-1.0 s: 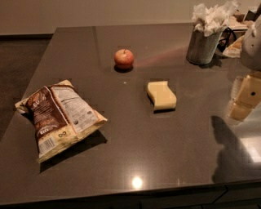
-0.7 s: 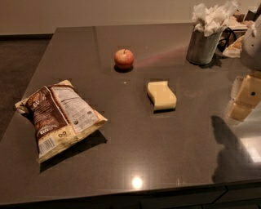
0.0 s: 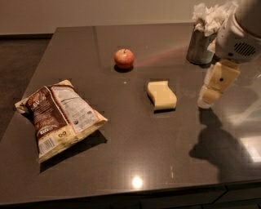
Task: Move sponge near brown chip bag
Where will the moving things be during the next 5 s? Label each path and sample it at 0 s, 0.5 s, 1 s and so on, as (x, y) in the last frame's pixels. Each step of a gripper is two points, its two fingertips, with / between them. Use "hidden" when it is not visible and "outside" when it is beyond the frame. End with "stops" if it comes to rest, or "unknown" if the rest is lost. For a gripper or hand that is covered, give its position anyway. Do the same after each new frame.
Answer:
yellow sponge: (162, 96) (162, 96) (162, 96) (162, 96) (161, 96) (160, 96) (158, 94) (147, 91) (133, 91) (126, 93) (119, 95)
robot gripper: (204, 106)/(210, 52) (180, 103)/(195, 59) (164, 106)/(182, 67) (153, 111)/(171, 76) (150, 113)/(166, 81) (149, 112)/(162, 85) (151, 106)/(157, 90) (142, 102)/(148, 87) (132, 102)/(137, 86) (126, 104)/(131, 88) (121, 107)/(125, 90)

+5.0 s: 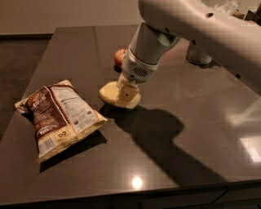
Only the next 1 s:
robot gripper: (121, 107)/(125, 90) (124, 112)/(127, 83) (126, 118)/(128, 76)

